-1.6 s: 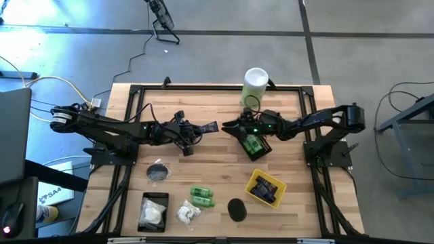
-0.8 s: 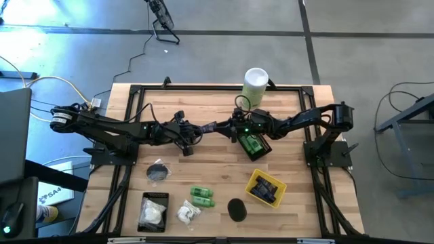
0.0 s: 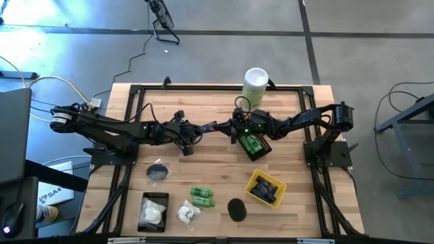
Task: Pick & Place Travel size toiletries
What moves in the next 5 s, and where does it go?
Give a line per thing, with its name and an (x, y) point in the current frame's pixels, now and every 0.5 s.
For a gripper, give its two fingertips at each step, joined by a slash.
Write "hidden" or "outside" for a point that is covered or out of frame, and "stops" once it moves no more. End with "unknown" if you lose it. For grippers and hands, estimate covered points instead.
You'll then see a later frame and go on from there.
dark purple tube: (207, 127) (207, 127) (207, 126) (211, 124) (225, 130) (245, 150) (264, 169) (262, 177) (259, 182) stops
robot's left gripper: (201, 128)/(202, 134) (201, 128)/(202, 135) (201, 125)/(203, 136) (199, 121)/(202, 133) (195, 118)/(198, 130) stops
robot's right gripper: (214, 126)/(214, 126) (214, 126)/(214, 126) (214, 124)/(214, 124) (215, 124)/(215, 124) (234, 122)/(234, 122) (260, 138)/(260, 138) (269, 161)/(269, 161) (267, 169)/(267, 169) (260, 176)/(260, 176) (260, 178)/(260, 177) (262, 183)/(263, 179)

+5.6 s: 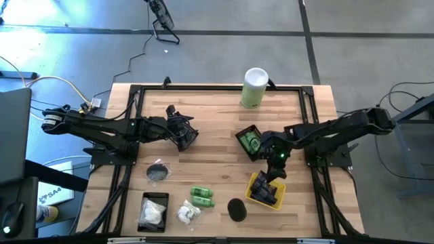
robot's left gripper: (194, 118)/(198, 130) (194, 119)/(198, 130) (195, 119)/(198, 131) (195, 120)/(199, 131) (195, 120)/(199, 131) (193, 124)/(197, 135) (189, 139)/(193, 149) (192, 148)/(197, 157) (188, 154)/(195, 163) (170, 165)/(178, 172) (164, 171)/(173, 177)
robot's right gripper: (266, 182)/(266, 180) (260, 173)/(259, 171) (243, 150)/(242, 146) (238, 141)/(238, 137) stops

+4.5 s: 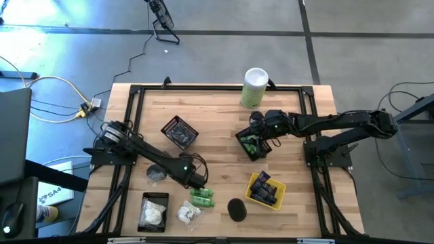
robot's left gripper: (170, 165)/(178, 172) (164, 171)/(173, 177) (163, 172)/(173, 177) (166, 174)/(171, 176) (170, 174)/(171, 176) (169, 177)/(171, 178) (167, 174)/(173, 177) stops

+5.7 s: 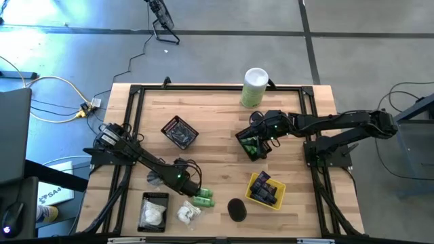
robot's left gripper: (169, 175)/(169, 175) (172, 168)/(172, 168) (172, 159)/(172, 159) (173, 152)/(173, 152) (181, 145)/(181, 145) (188, 128)/(188, 128) (189, 126)/(189, 126) (186, 129)/(186, 129) (181, 128)/(181, 128) (181, 128)/(181, 128) (183, 122)/(185, 126)

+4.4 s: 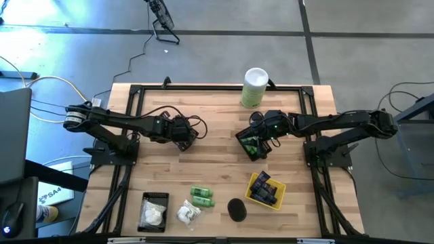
robot's left gripper: (181, 128)/(181, 128) (181, 124)/(184, 129) (195, 129)/(197, 134) (188, 136)/(188, 136) (178, 132)/(178, 132) (193, 126)/(193, 127) (209, 138)/(209, 138) (212, 151)/(212, 151) (216, 160)/(216, 160) (205, 154)/(205, 154) (193, 155)/(193, 155)
robot's right gripper: (240, 143)/(239, 138) (240, 143)/(239, 139) (240, 143)/(239, 138) (240, 143)/(239, 138) (240, 143)/(239, 138) (239, 142)/(239, 138) (238, 142)/(238, 137) (237, 140)/(237, 136) (235, 139)/(235, 135) (232, 137)/(232, 132) (230, 138)/(230, 134)

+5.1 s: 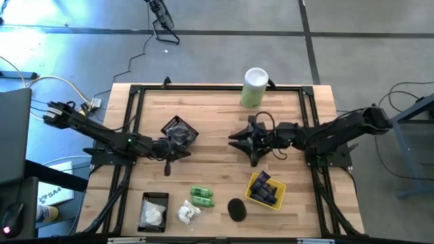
robot's left gripper: (191, 155)/(191, 155) (188, 154)/(188, 154) (179, 146)/(179, 146) (173, 145)/(173, 145) stops
robot's right gripper: (229, 141)/(229, 137) (214, 149)/(214, 144) (203, 168)/(203, 163) (203, 189)/(202, 184) (198, 190)/(197, 185) (197, 196)/(197, 191) (198, 196)/(197, 185) (197, 196)/(197, 183) (201, 194)/(201, 182) stops

